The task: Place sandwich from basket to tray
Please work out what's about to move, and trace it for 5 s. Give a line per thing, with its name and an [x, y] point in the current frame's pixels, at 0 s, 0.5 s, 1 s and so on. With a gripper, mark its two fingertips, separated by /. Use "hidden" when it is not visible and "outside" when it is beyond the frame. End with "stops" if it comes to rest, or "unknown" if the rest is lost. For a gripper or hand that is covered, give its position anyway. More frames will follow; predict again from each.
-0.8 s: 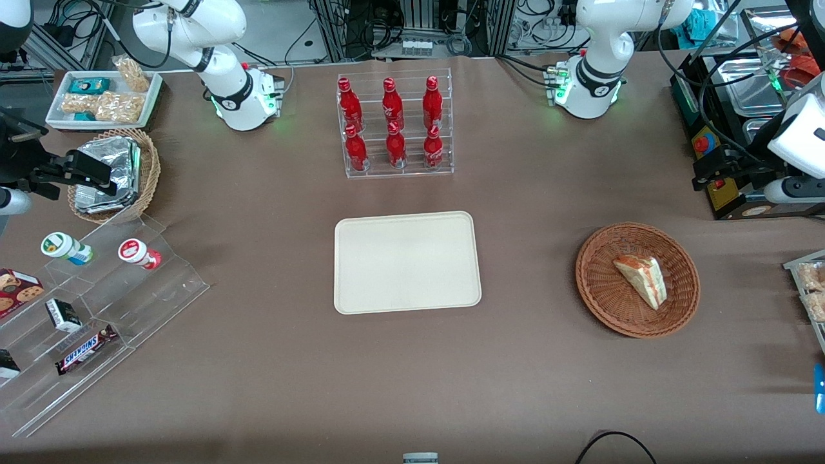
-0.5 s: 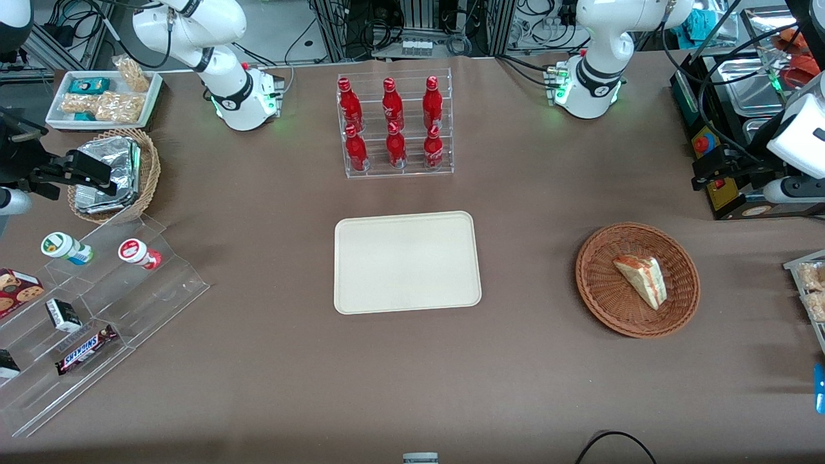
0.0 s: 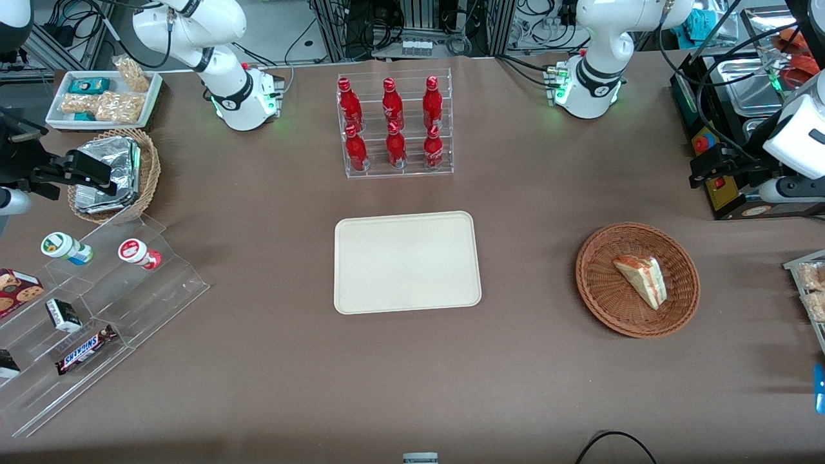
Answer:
triangular sandwich: [642, 278] [642, 278] [642, 278] [642, 278] [640, 277] [612, 271] [512, 274] [436, 272] [406, 264] stops
gripper: [693, 184]/[746, 182] [668, 202]/[715, 201] [641, 248]/[679, 244] [644, 274]/[668, 252] [631, 280]/[645, 262] [621, 260]/[628, 257] [506, 259]/[512, 258] [426, 257]/[432, 255] [401, 249]/[406, 248] [393, 254]/[411, 249] [402, 250]/[438, 240]

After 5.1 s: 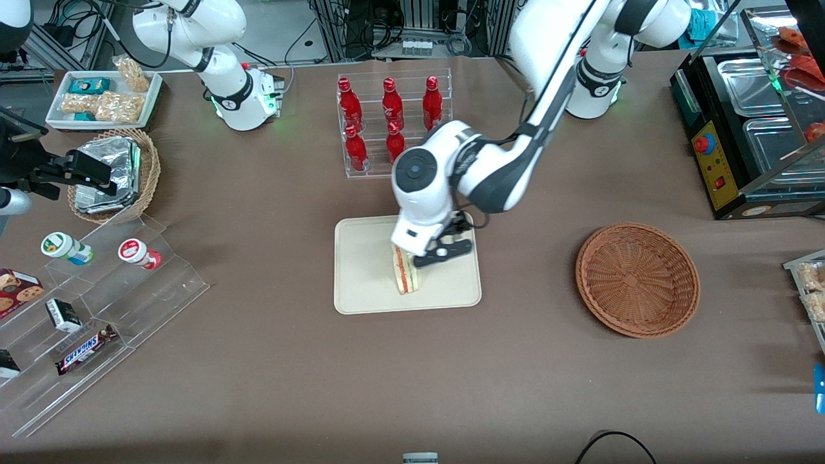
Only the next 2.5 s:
gripper: [420, 248]/[455, 237] [510, 261]/[549, 249] [566, 227]/[610, 223] [611, 199]/[659, 200] [642, 193]/[693, 194] [690, 188]/[742, 187]

